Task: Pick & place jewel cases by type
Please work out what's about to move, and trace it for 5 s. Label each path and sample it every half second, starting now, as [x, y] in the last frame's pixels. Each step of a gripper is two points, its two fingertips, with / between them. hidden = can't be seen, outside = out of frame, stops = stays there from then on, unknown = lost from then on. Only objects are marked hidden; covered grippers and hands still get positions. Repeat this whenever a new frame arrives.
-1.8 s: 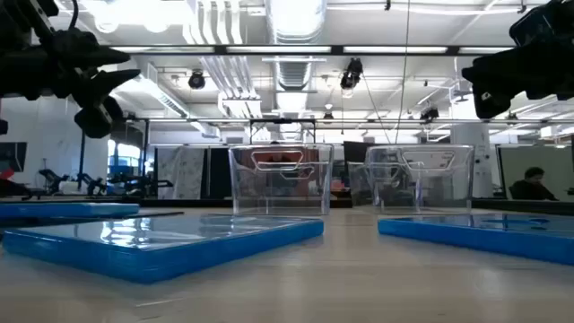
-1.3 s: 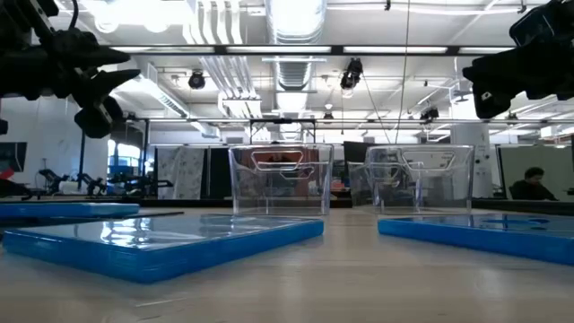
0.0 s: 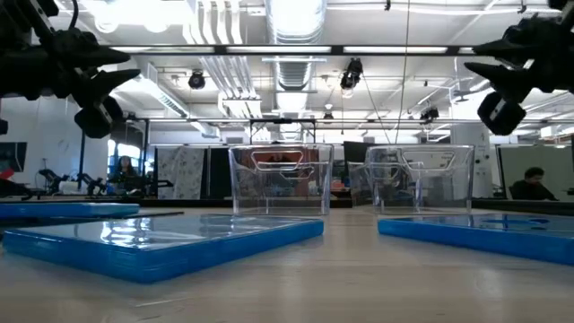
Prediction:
robot's left gripper: [136, 80]/[132, 70] [136, 80]/[132, 70] [138, 59]/[137, 48] [145, 85]/[145, 75] [154, 98]/[155, 89] [132, 118]/[133, 108] [95, 150]/[98, 144] [93, 183]/[96, 179] [113, 176]/[109, 173] [107, 193]/[97, 191] [98, 219]/[87, 219]
robot's right gripper: [472, 53]/[466, 64] [449, 33]/[447, 42] [439, 49]/[439, 56] [384, 25]/[385, 34] [364, 71]/[374, 85] [327, 91]/[339, 108] [317, 110]/[329, 125] [363, 134]/[376, 147] [383, 159]/[400, 174] [331, 173]/[356, 197] [333, 232]/[365, 257]

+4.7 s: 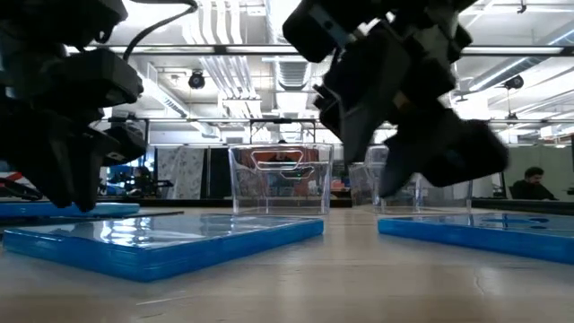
blue Blu-ray case: [169, 241] [158, 242] [147, 243] [136, 243] [147, 219] [158, 196] [199, 185] [287, 196] [374, 206] [392, 208] [392, 208]
blue Blu-ray case: [499, 234] [490, 234] [481, 235] [472, 235] [463, 233] [455, 230] [450, 229] [450, 229] [450, 229] [400, 230] [337, 231]
clear plastic bin: [413, 179] [413, 179] [413, 179] [413, 179] [413, 179] [413, 179] [409, 179] [401, 179] [394, 179] stops
robot's left gripper: [85, 202]/[73, 200] [103, 235]/[91, 235] [57, 255]/[38, 256] outside outside outside [87, 114]/[82, 112] [110, 89]/[110, 84] [109, 104]/[109, 99] [160, 118]/[159, 112] [163, 203]/[159, 200]
robot's right gripper: [348, 171]/[377, 197] [279, 239]/[313, 264] [249, 228]/[286, 253] [244, 258]/[287, 285] [152, 108]/[184, 145] [165, 146]/[188, 169] [302, 49]/[304, 51] [403, 119]/[407, 120] [413, 137]/[432, 142] [506, 165]/[535, 172] [469, 217]/[505, 240]

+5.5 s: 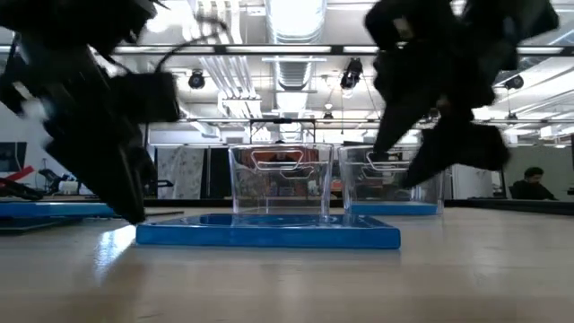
blue Blu-ray case: [268, 231] [266, 234] [240, 245] [183, 243] [176, 247] [184, 209] [231, 112] [361, 108] [389, 182] [399, 200] [399, 200]
robot's left gripper: [133, 211]/[129, 207] [80, 208]/[64, 197] [126, 246]/[119, 243] [97, 266]/[90, 265] outside outside [39, 157]/[30, 149] [75, 118]/[73, 111] [77, 101]/[75, 92] [43, 143]/[42, 140] [43, 191]/[42, 195]
robot's right gripper: [371, 157]/[394, 186] [279, 213]/[302, 218] [312, 191]/[331, 224] [295, 231]/[335, 262] [224, 109]/[255, 157] [216, 140]/[252, 192] [256, 102]/[258, 106] [371, 91]/[372, 92] [392, 135]/[408, 143] [378, 74]/[395, 91] [271, 106]/[292, 129]

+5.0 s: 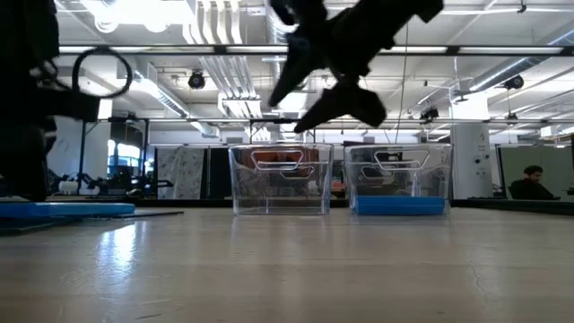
blue Blu-ray case: [399, 209] [399, 209] [399, 209] [399, 209] [399, 209] [399, 209] [399, 209] [399, 209] [407, 209] [418, 209] [418, 209]
blue Blu-ray case: [399, 200] [399, 200] [399, 200] [399, 200] [399, 200] [399, 200] [399, 200] [399, 200] [405, 200] [414, 201] [414, 201]
blue Blu-ray case: [57, 210] [79, 214] [100, 217] [125, 219] [151, 219] [177, 220] [240, 182] [313, 134] [369, 120] [394, 161] [406, 191]
slim black jewel case: [121, 215] [103, 226] [84, 237] [81, 239] [81, 238] [81, 237] [115, 230] [157, 221] [184, 216] stops
slim black jewel case: [18, 224] [16, 235] [14, 246] [13, 247] [13, 246] [13, 244] [39, 239] [71, 233] [89, 230] stops
clear plastic bin: [281, 179] [281, 179] [281, 179] [281, 179] [281, 179] [281, 179] [282, 179] [283, 179] [292, 179] [303, 178] [303, 178]
clear plastic bin: [398, 179] [398, 179] [398, 179] [398, 179] [398, 179] [398, 179] [398, 179] [398, 179] [405, 179] [415, 179] [415, 179]
robot's left gripper: [43, 191]/[42, 195] [131, 208]/[131, 207] [72, 189]/[72, 187] [60, 238]/[57, 238] [100, 186]/[100, 185] [116, 212]/[117, 211] [116, 230]/[115, 231] [162, 130]/[163, 129] [157, 109]/[159, 105] [144, 122]/[147, 119] [149, 158]/[152, 157]
robot's right gripper: [271, 106]/[292, 129] [260, 147]/[287, 168] [228, 202]/[262, 237] [163, 136]/[189, 173] [249, 132]/[254, 138] [230, 200]/[265, 224] [157, 144]/[183, 185] [256, 82]/[258, 84] [390, 128]/[402, 133] [419, 98]/[440, 106] [308, 88]/[332, 117]

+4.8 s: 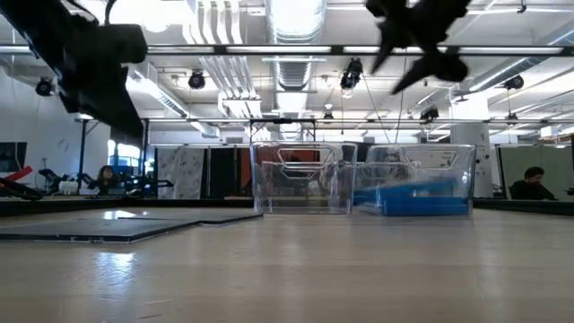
slim black jewel case: [185, 216] [185, 216] [182, 217] [141, 218] [114, 219] [112, 219] [122, 219] [136, 219] [160, 220] [176, 219] [184, 219]
slim black jewel case: [88, 230] [88, 230] [88, 230] [69, 236] [56, 240] [56, 240] [51, 244] [44, 248] [48, 260] stops
robot's left gripper: [141, 132]/[143, 130] [141, 202]/[145, 200] [155, 213]/[159, 210] [161, 182]/[164, 175] [157, 154]/[159, 147] [139, 192]/[142, 191] [116, 219]/[118, 218] [113, 212]/[114, 208] [161, 155]/[162, 150] [140, 177]/[141, 173] [129, 212]/[130, 209]
robot's right gripper: [371, 76]/[390, 93] [243, 180]/[275, 210] [228, 196]/[255, 221] [227, 194]/[253, 217] [238, 190]/[267, 213] [176, 142]/[203, 177] [108, 174]/[139, 212] [130, 189]/[160, 215] [171, 181]/[198, 198] [206, 146]/[238, 163] [229, 187]/[262, 203]

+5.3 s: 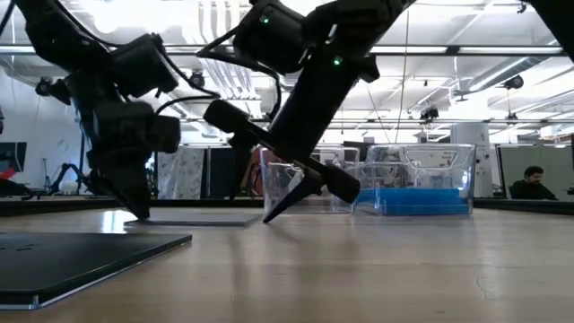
slim black jewel case: [193, 220] [192, 221] [172, 187] [165, 177] [199, 223] [195, 218] [173, 192] [166, 179] [191, 161] [260, 117] [300, 161]
robot's left gripper: [144, 210]/[146, 206] [135, 230]/[135, 227] [121, 235]/[122, 232] [128, 229]/[129, 226] [129, 225]/[130, 221] [133, 220]/[133, 216] [116, 229]/[115, 226] [135, 223]/[135, 219] [129, 216]/[128, 212] [98, 161]/[99, 155] [113, 146]/[115, 138]
robot's right gripper: [233, 205]/[265, 222] [219, 198]/[252, 217] [184, 124]/[213, 150] [146, 64]/[170, 98] [241, 155]/[272, 170] [247, 219]/[283, 231] [207, 171]/[241, 193] [168, 131]/[198, 161] [209, 166]/[211, 168] [297, 90]/[297, 90] [307, 157]/[315, 162]

